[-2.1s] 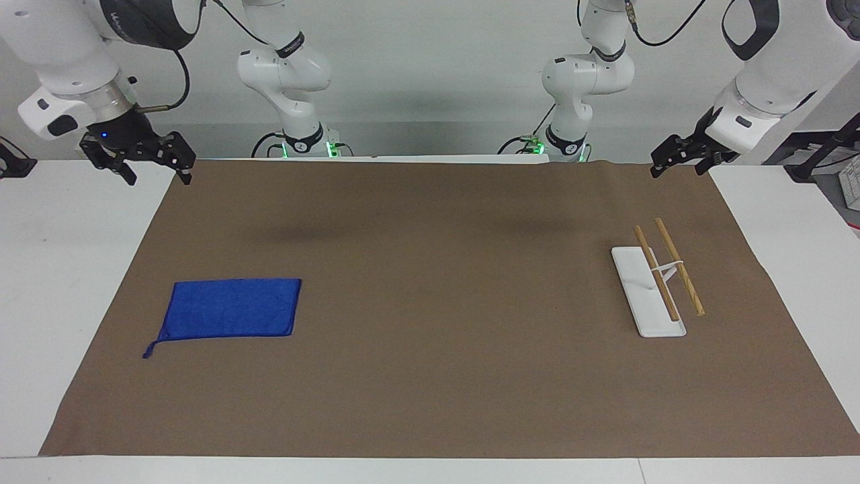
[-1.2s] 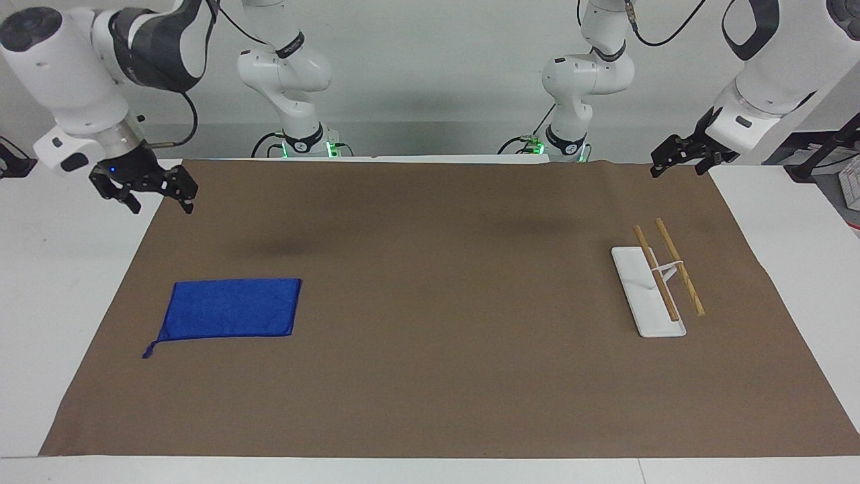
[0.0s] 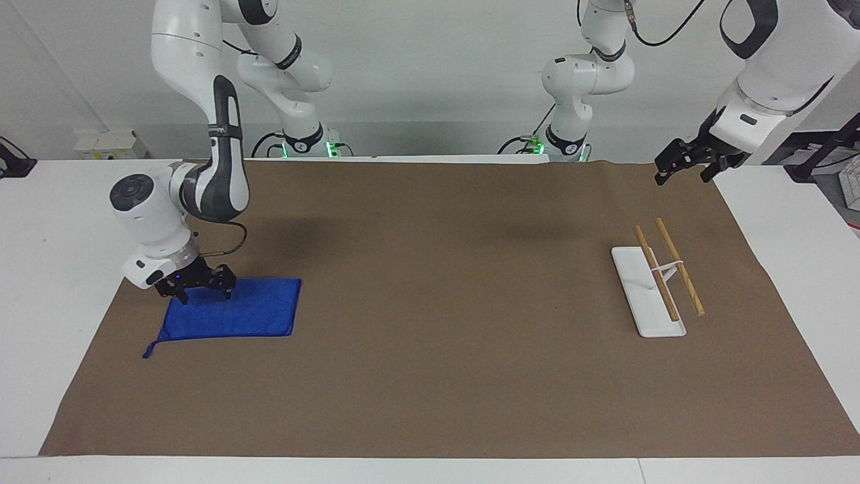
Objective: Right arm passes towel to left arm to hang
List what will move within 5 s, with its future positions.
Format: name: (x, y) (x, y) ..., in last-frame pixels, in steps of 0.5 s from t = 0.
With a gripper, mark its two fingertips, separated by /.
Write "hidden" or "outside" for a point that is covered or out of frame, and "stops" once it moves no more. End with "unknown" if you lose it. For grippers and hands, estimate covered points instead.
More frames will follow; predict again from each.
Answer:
blue towel: (231, 308) (231, 308) (235, 308) (241, 309) (273, 295) (354, 262) (470, 240) (513, 237) stops
robot's left gripper: (661, 181)/(704, 178) (661, 181)/(704, 178) (660, 182)/(702, 179) (658, 184)/(698, 178) (647, 203)/(667, 183) (621, 216)/(618, 190) (562, 232)/(545, 203) (545, 249)/(528, 221) (560, 261)/(540, 233) (560, 271)/(540, 243) (539, 266)/(533, 255)
robot's right gripper: (188, 303)/(228, 298) (198, 308)/(233, 303) (207, 310)/(228, 307) (220, 309)/(222, 309) (256, 281)/(258, 281) (360, 246)/(362, 247) (461, 233)/(462, 234) (503, 223)/(504, 224) stops

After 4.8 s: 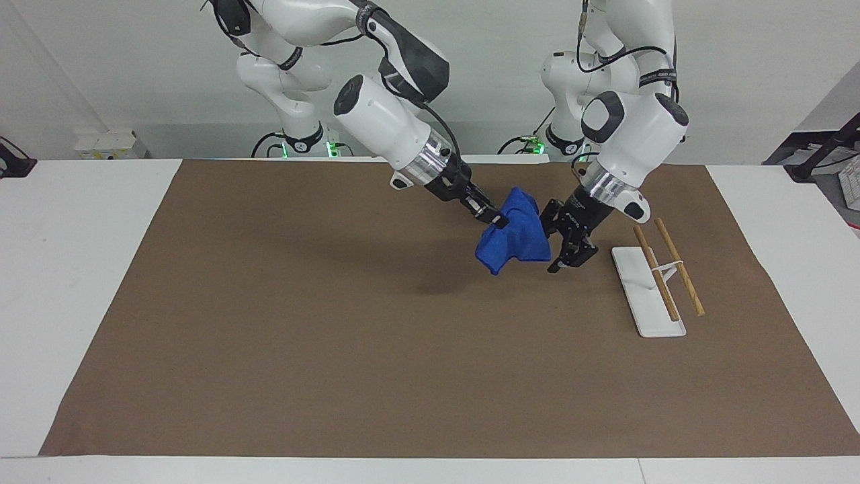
blue towel: (515, 235) (516, 232) (516, 232) (541, 262) (584, 287) (597, 290) (636, 286) (654, 282) (671, 278) (686, 276) (680, 276)
robot's left gripper: (553, 273)/(536, 249) (533, 260)/(533, 260) (534, 261)/(533, 260) (545, 266)/(544, 266) (596, 283)/(595, 283) (615, 286)/(615, 285) (674, 280)/(674, 279) (691, 277)/(690, 277) (718, 274)/(718, 273) (743, 270)/(743, 270) (737, 268)/(737, 267)
robot's right gripper: (503, 223)/(504, 224) (508, 218)/(509, 219) (509, 217)/(511, 218) (502, 209)/(515, 223) (443, 231)/(476, 234) (282, 255)/(324, 259) (192, 235)/(237, 238) (163, 206)/(210, 210) (146, 182)/(192, 186) stops

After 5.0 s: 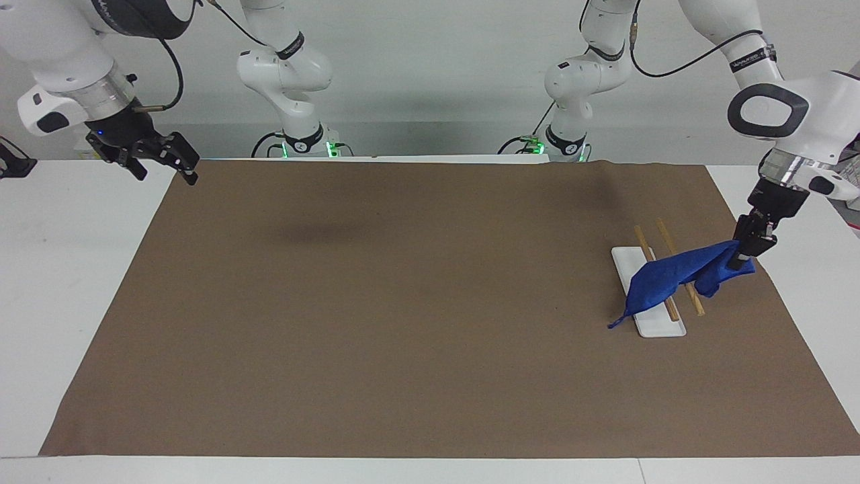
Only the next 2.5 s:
robot's left gripper: (734, 267)/(734, 267) (726, 257)/(726, 255) (732, 259)/(731, 250) (758, 240)/(769, 220) (694, 191)/(732, 179) (647, 172)/(691, 169)

